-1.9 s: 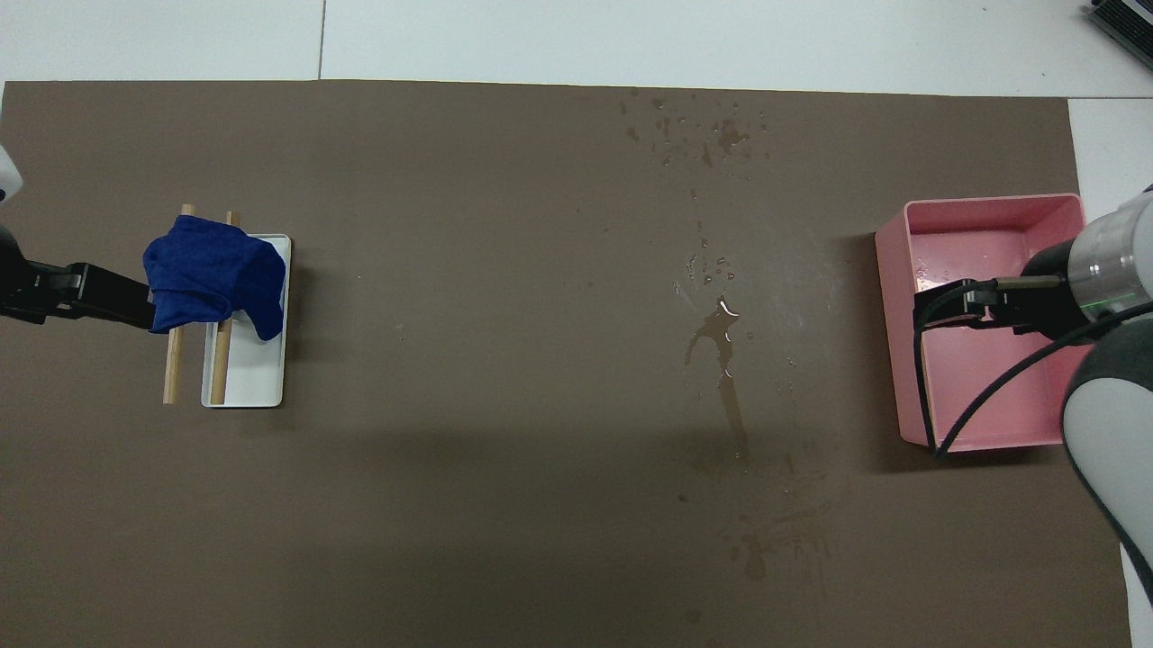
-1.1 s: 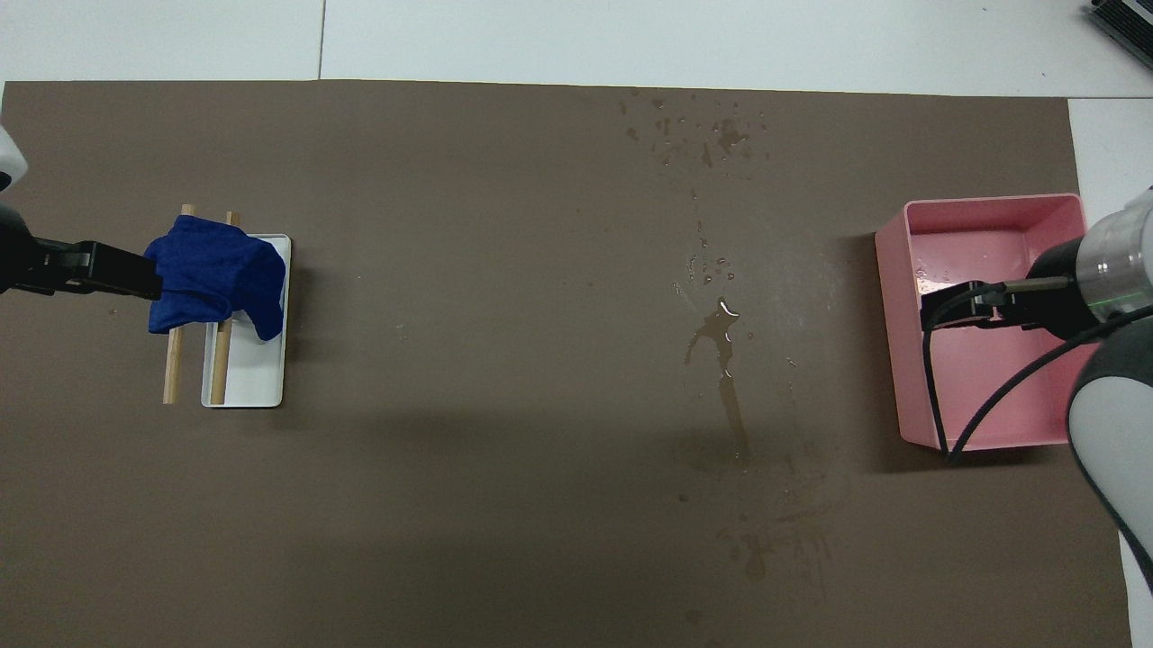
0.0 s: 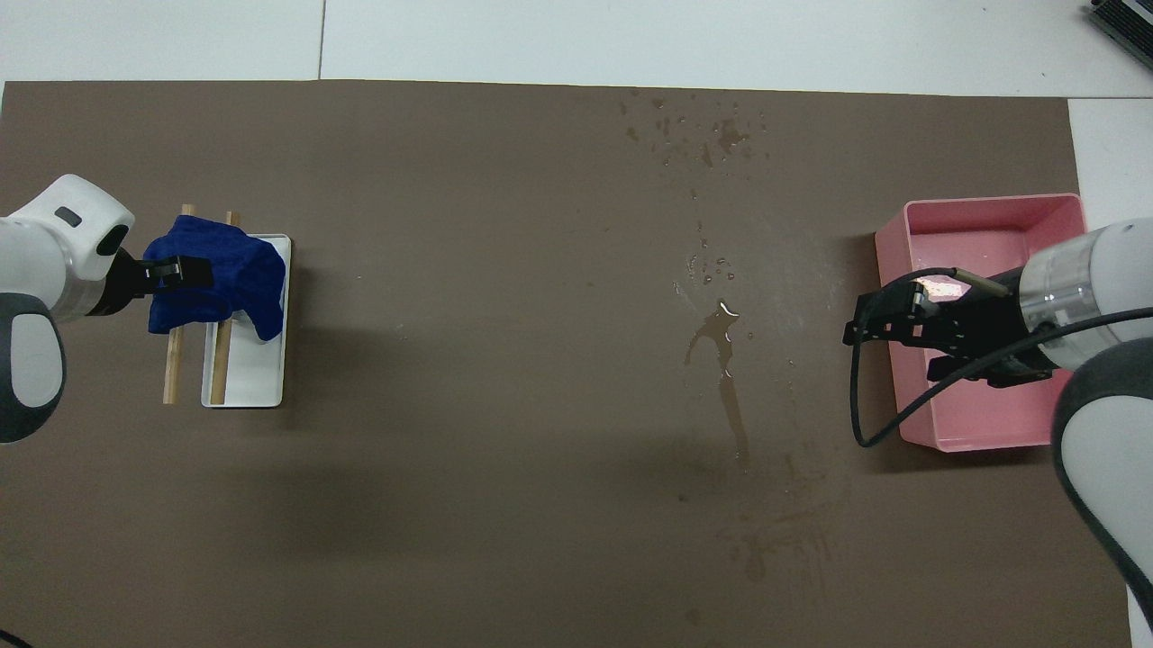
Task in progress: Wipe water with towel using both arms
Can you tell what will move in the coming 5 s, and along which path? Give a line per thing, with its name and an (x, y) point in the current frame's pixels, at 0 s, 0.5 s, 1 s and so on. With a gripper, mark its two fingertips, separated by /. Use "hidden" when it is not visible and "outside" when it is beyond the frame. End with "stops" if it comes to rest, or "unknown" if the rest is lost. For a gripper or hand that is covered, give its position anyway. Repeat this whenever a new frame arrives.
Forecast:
blue towel: (216, 275) (218, 275) (211, 272) (328, 302) (452, 333) (520, 337) (555, 338) (567, 333) (574, 327) (575, 328) (540, 336)
robot's left gripper: (201, 273)/(133, 284) (182, 278)/(160, 283) (165, 265)/(154, 268) (205, 244)/(198, 251) (409, 302)/(403, 312) (514, 325)/(509, 336) (551, 310)/(547, 322) (571, 307)/(568, 319) (568, 299)/(565, 311) (570, 295)/(564, 315) (511, 241)/(469, 313)
robot's right gripper: (927, 369)/(849, 335) (881, 365)/(817, 309) (740, 350)/(705, 265) (694, 338)/(680, 242) (611, 330)/(610, 235) (580, 330)/(590, 238) (556, 336)/(569, 251) (553, 340)/(562, 258) (546, 313)/(547, 288) (545, 308)/(546, 295) (536, 325)/(535, 312)

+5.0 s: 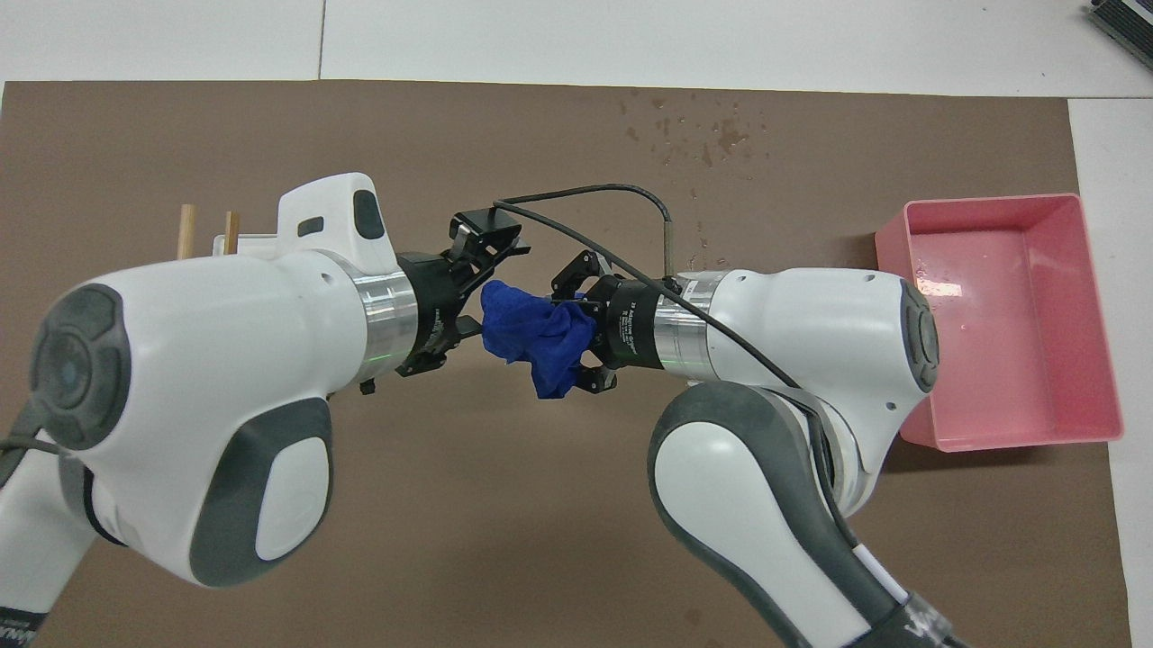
blue towel: (539, 335) (609, 396) (693, 432) (747, 447) (760, 456) (757, 448) (753, 440) (749, 428) (747, 416) (750, 399) (751, 383)
robot's left gripper: (513, 241)/(472, 314) (342, 242)/(272, 286) (228, 304)/(130, 299) (184, 308)/(85, 302) (169, 310)/(71, 308) (181, 311)/(84, 307) (163, 311)/(63, 308) (157, 321)/(54, 318) stops
robot's right gripper: (536, 324)/(535, 312) (577, 395)/(571, 385) (691, 419)/(681, 415) (776, 450)/(766, 450) (765, 462)/(755, 462) (756, 447)/(746, 447) (749, 424)/(739, 424) (739, 405)/(730, 404) (735, 393)/(726, 392) (737, 365)/(728, 364) (744, 344)/(735, 343)

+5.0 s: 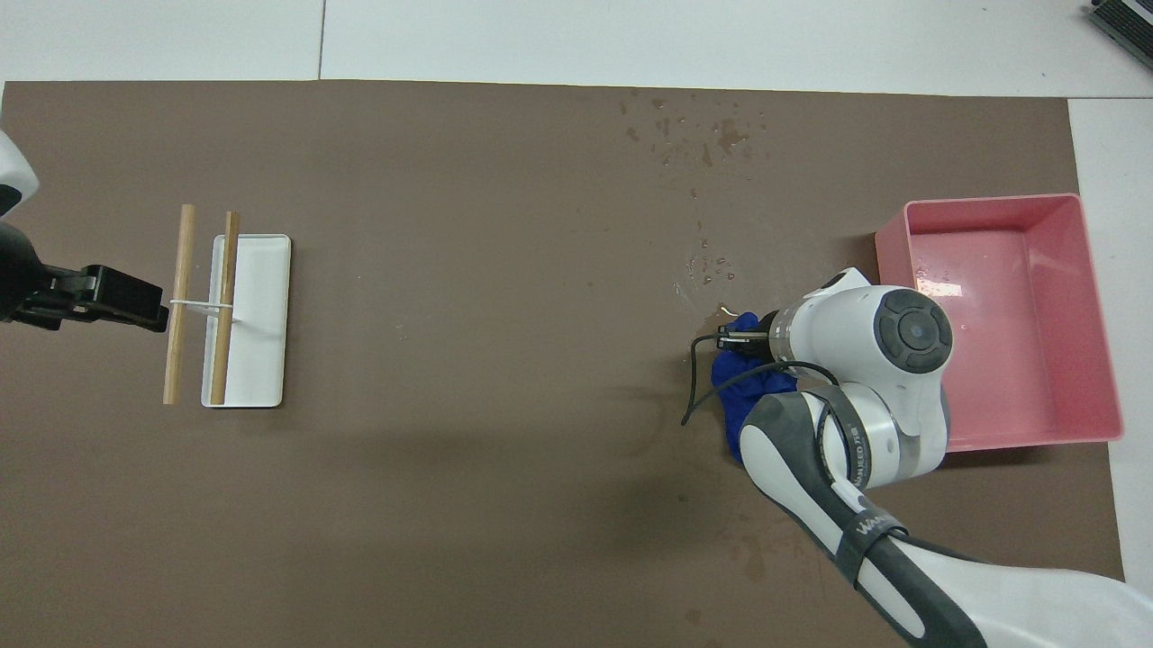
blue towel: (751, 383) (743, 364) (715, 320) (697, 286) (704, 269) (712, 265) (711, 289) (719, 336) (732, 362) (767, 400) (925, 431)
robot's right gripper: (744, 345)/(735, 344) (729, 328)/(720, 327) (696, 293)/(687, 293) (676, 255)/(668, 254) (696, 228)/(688, 227) (707, 228)/(699, 228) (697, 275)/(689, 275) (703, 332)/(695, 333) (724, 390)/(716, 391) (774, 409)/(765, 410) (920, 428)/(909, 430)

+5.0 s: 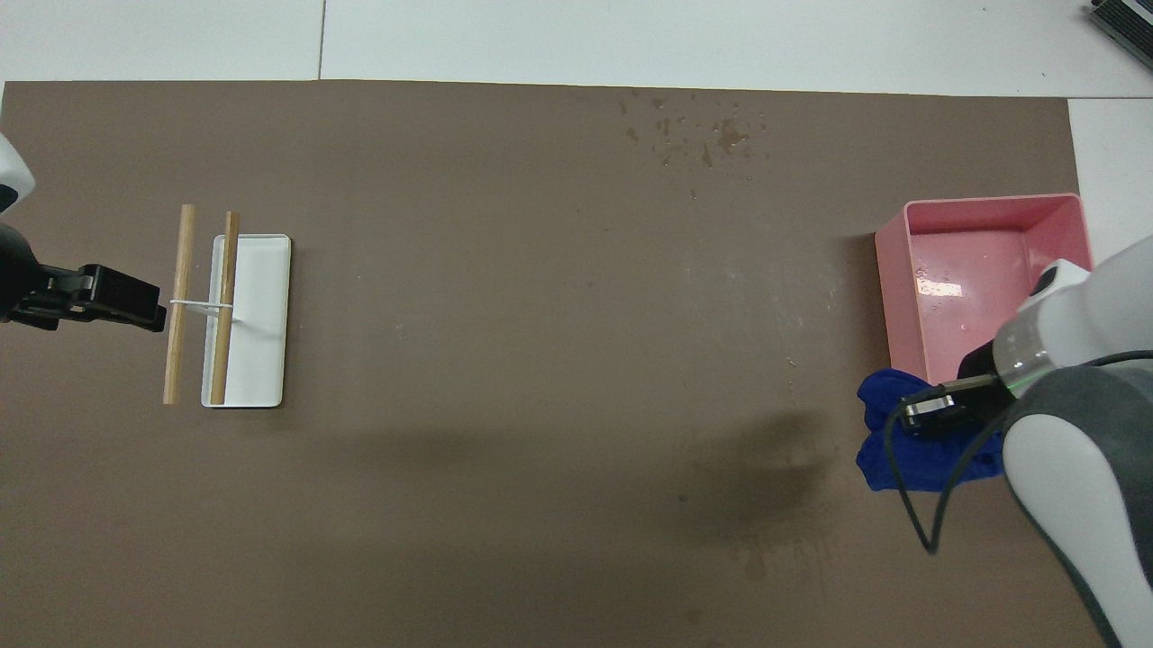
blue towel: (922, 432) (1080, 398) (1070, 368) (1027, 358) (982, 370) stops
robot's right gripper: (917, 429)/(906, 430) (1098, 395)/(1086, 399) (1093, 340)/(1082, 345) (1090, 342)/(1067, 351) (1138, 311)/(1061, 344) (1118, 297)/(1027, 332) (1042, 324)/(940, 333) (1060, 317)/(955, 319) (1070, 281)/(967, 283) stops

